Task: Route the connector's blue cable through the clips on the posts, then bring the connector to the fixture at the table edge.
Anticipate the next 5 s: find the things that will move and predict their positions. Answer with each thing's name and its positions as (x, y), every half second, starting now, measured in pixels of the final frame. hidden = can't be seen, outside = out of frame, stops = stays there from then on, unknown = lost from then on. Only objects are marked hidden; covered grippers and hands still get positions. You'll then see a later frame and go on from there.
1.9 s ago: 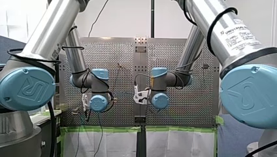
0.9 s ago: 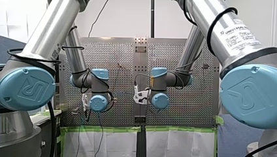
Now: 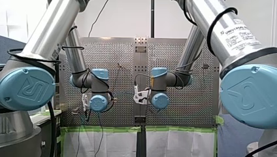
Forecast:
thin blue cable: (100, 120) (100, 120) (100, 120) (100, 120) (100, 120) (100, 120) (100, 120) (101, 121) (105, 124) (106, 123) (106, 119)
robot's left gripper: (109, 96) (109, 96) (109, 96) (109, 96) (109, 96) (109, 96) (109, 96) (109, 96) (116, 102) (118, 102) (114, 93)
robot's right gripper: (148, 93) (149, 93) (149, 93) (148, 93) (149, 93) (148, 93) (153, 101) (153, 105) (153, 105) (154, 105) (150, 92)

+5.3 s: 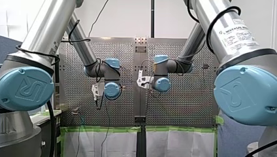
thin blue cable: (106, 115) (106, 111) (102, 107) (101, 104) (102, 105) (103, 105) (103, 106) (103, 106) (101, 106) stops
robot's left gripper: (115, 86) (111, 78) (107, 68) (108, 63) (110, 66) stops
robot's right gripper: (149, 81) (147, 69) (146, 65) (149, 65) (150, 65) (150, 66) (149, 66) (151, 66) (151, 68) (154, 67) (155, 67)

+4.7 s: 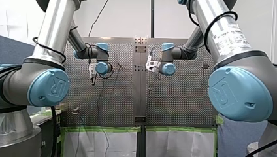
thin blue cable: (98, 106) (101, 106) (105, 106) (104, 106) (110, 107) stops
robot's left gripper: (109, 68) (109, 69) (111, 71) (112, 69) (113, 70) (114, 67) (115, 67) (115, 65) (115, 65) (119, 63) (127, 67)

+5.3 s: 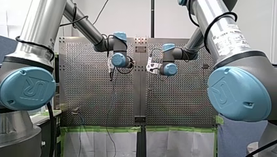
robot's left gripper: (130, 64) (128, 65) (128, 64) (129, 66) (129, 66) (129, 66) (129, 68) (131, 73) (133, 80) (134, 85) (136, 86)
robot's right gripper: (155, 70) (155, 70) (155, 70) (155, 70) (155, 70) (155, 70) (156, 73) (157, 76) (158, 79) (159, 82) (160, 86)

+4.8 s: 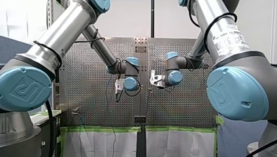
robot's left gripper: (136, 86) (137, 90) (137, 91) (140, 93) stops
robot's right gripper: (160, 85) (163, 86) (166, 87) stops

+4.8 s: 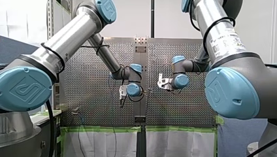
robot's left gripper: (140, 92) (143, 95) (143, 97) (144, 94) (144, 92) (142, 93) (141, 91) (141, 94) (140, 93) (141, 93) (142, 88)

